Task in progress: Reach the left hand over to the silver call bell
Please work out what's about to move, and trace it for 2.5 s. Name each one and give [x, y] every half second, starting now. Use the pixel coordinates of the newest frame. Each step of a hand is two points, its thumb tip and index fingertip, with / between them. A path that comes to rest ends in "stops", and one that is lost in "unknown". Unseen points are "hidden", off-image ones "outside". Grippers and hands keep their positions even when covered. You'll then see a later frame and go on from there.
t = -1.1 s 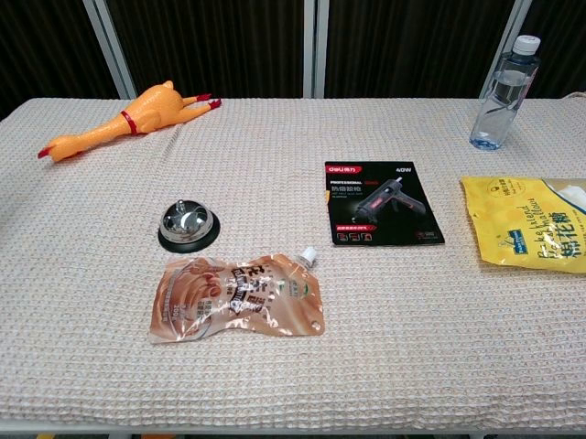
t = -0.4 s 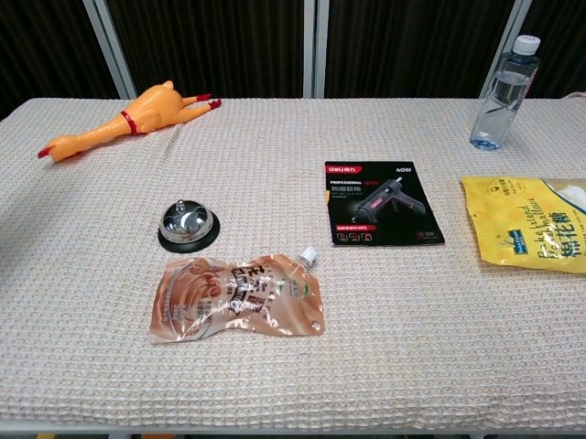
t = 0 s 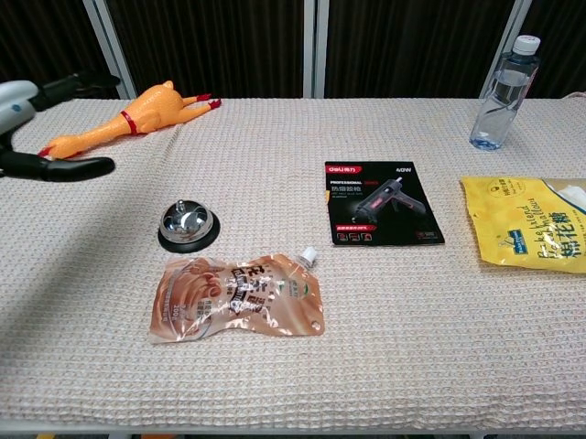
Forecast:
left robot hand: [114, 166]/[119, 80] [209, 226]/[212, 141] [230, 256]/[232, 175] [233, 262]/[235, 180] [232, 264]/[233, 183] [226, 255]/[227, 175]

